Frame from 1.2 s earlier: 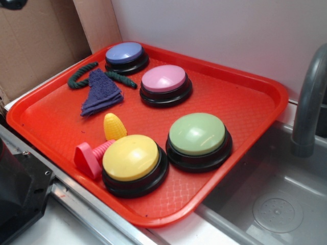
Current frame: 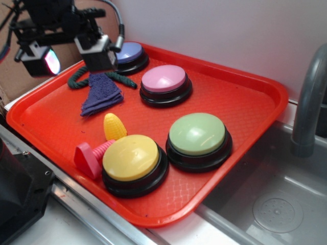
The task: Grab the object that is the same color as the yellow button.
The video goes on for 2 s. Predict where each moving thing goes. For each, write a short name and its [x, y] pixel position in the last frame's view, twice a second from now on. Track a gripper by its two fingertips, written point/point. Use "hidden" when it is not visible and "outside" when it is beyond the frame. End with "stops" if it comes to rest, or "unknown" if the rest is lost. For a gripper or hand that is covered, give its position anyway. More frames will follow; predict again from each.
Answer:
yellow toy corn: [114, 128] [114, 128] [114, 128] [110, 117] [103, 65]
robot's right gripper: [60, 76]/[105, 71] [91, 119]/[132, 111] [103, 137]/[142, 129] [105, 133]/[132, 128] [97, 75]/[124, 79]

